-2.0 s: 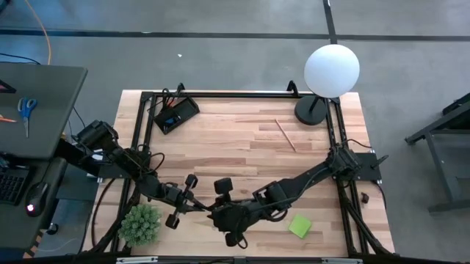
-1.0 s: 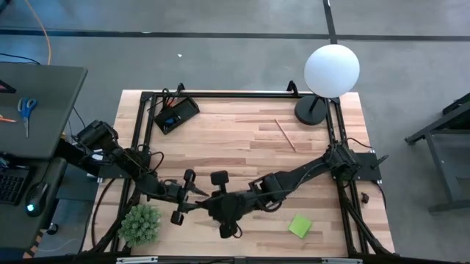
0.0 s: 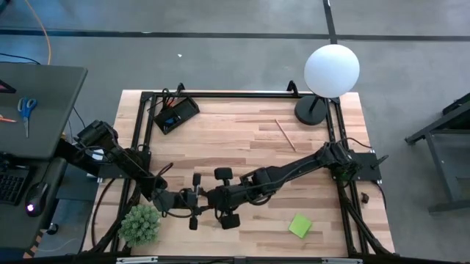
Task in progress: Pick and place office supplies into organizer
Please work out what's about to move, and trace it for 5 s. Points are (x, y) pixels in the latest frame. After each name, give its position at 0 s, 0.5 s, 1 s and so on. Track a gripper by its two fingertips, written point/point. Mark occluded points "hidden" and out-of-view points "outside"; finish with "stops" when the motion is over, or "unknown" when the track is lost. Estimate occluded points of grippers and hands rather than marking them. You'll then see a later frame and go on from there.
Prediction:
robot's left gripper: (220, 200)/(220, 206) (220, 202)/(220, 202) (220, 176)/(220, 177) (197, 122)/(197, 122) (184, 98)/(184, 98) (176, 91)/(177, 91) (175, 92)/(176, 92) (176, 94)/(176, 95) (176, 92)/(176, 93) (168, 84)/(168, 84) (164, 76)/(164, 76)
robot's right gripper: (212, 201)/(212, 200) (212, 202)/(212, 199) (224, 188)/(225, 180) (231, 190)/(232, 184) (227, 184)/(228, 180) (220, 177)/(221, 174) (224, 182)/(224, 182) (224, 180)/(224, 180) (223, 175)/(223, 175) (224, 176)/(224, 176) (224, 183)/(224, 183)

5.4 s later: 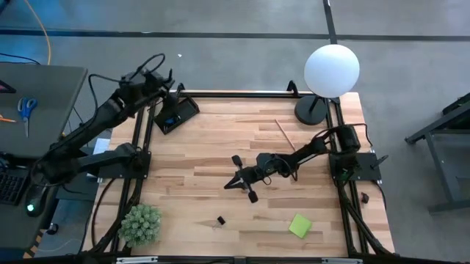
robot's left gripper: (173, 80)/(174, 80) (172, 80)/(172, 80) (170, 91)/(171, 92) (172, 99)/(173, 100) (173, 97)/(174, 98) (172, 96)/(174, 97) (171, 95)/(173, 97) (172, 95)/(175, 98) (175, 97)/(175, 97) (192, 113)/(192, 113) (208, 142)/(208, 142)
robot's right gripper: (225, 188)/(224, 188) (230, 184)/(230, 183) (232, 188)/(232, 188) (233, 189)/(233, 189) (233, 190)/(233, 189) (233, 191)/(233, 190) (233, 191)/(233, 190) (233, 191)/(233, 190) (233, 190)/(233, 190) (232, 191)/(232, 191) (233, 197)/(231, 190)

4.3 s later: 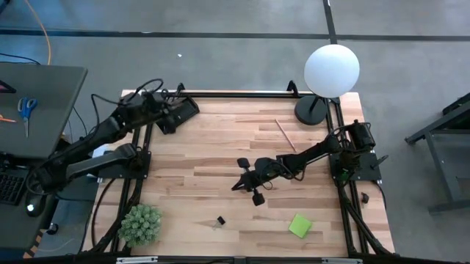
black binder clip: (220, 221) (220, 221) (220, 221) (220, 221) (220, 221) (220, 221) (220, 221) (219, 220) (215, 212) (197, 173) (182, 136)
robot's left gripper: (183, 104)/(183, 104) (205, 128)/(205, 128) (207, 166)/(207, 166) (201, 187)/(201, 187) (205, 195)/(205, 195) (208, 197)/(208, 197) (208, 196)/(208, 197) (208, 196)/(208, 197) (194, 195)/(194, 195) (181, 184)/(181, 184) (182, 183)/(181, 183)
robot's right gripper: (232, 190)/(232, 190) (233, 194)/(231, 190) (227, 201)/(225, 192) (219, 220)/(215, 211) (224, 227)/(218, 214) (224, 227)/(220, 217) (223, 226)/(220, 218) (222, 225)/(219, 218) (219, 217)/(216, 211) (194, 166)/(193, 159) (180, 138)/(181, 132)

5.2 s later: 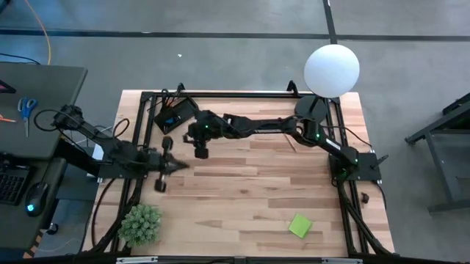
black binder clip: (185, 138) (189, 139) (195, 143) (195, 144) (193, 142) (185, 133) hidden hidden hidden hidden hidden
robot's left gripper: (190, 168)/(190, 168) (190, 150)/(191, 156) (188, 140)/(193, 151) (191, 145)/(193, 148) (191, 144)/(191, 145) (183, 134)/(183, 134) (177, 129)/(177, 129) (170, 122)/(170, 122) (165, 123)/(169, 126) (168, 122)/(174, 127) (191, 131)/(193, 134)
robot's right gripper: (186, 142)/(186, 135) (190, 142)/(191, 136) (196, 146)/(197, 141) (195, 147)/(196, 141) (195, 148)/(196, 142) (218, 149)/(218, 143) (230, 168)/(231, 160) (247, 168)/(248, 161) (263, 180)/(264, 174) (266, 165)/(268, 159) (258, 175)/(258, 169)

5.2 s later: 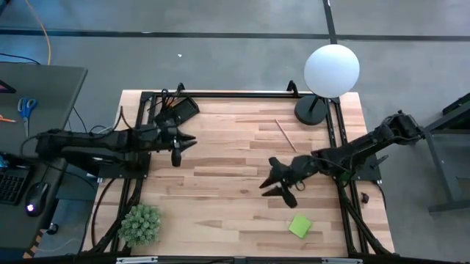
green sticky note pad: (300, 226) (300, 226) (300, 226) (300, 226) (300, 226) (300, 225) (299, 224) (297, 220) (290, 216) (278, 211) (259, 199)
robot's left gripper: (196, 138)/(197, 141) (202, 149)/(202, 152) (203, 158)/(203, 160) (203, 159)/(202, 161) (202, 162)/(201, 164) (201, 171)/(200, 173) stops
robot's right gripper: (261, 194)/(259, 188) (273, 169)/(276, 163) (286, 152)/(290, 148) (290, 151)/(294, 148) (277, 184)/(278, 182) (297, 220)/(298, 218) (305, 244)/(305, 237) (307, 234)/(305, 227) (305, 224)/(303, 218) (299, 223)/(298, 220) (263, 204)/(263, 204)

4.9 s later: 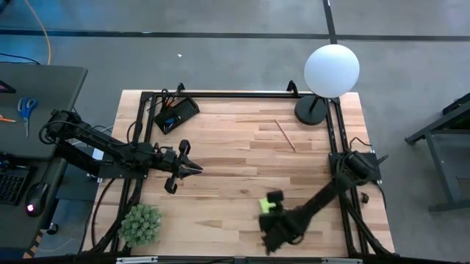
green sticky note pad: (269, 206) (235, 171) (219, 165) (213, 165) (213, 164) (214, 164) hidden hidden hidden hidden hidden
robot's left gripper: (203, 170)/(202, 172) (203, 172)/(203, 174) (204, 170)/(203, 172) (206, 163)/(206, 165) (210, 171)/(211, 175) (214, 168)/(216, 177) (215, 167)/(217, 172) (214, 168)/(216, 173) (212, 166)/(212, 166) (208, 135)/(208, 135) (194, 113)/(194, 113)
robot's right gripper: (272, 211)/(272, 211) (231, 177)/(231, 177) (218, 163)/(218, 162) (232, 168)/(234, 159) (248, 186)/(249, 179) (263, 174)/(264, 170) (274, 164)/(276, 160) (275, 169)/(278, 164) (275, 171)/(278, 166) (276, 171)/(279, 166) (276, 174)/(279, 170)

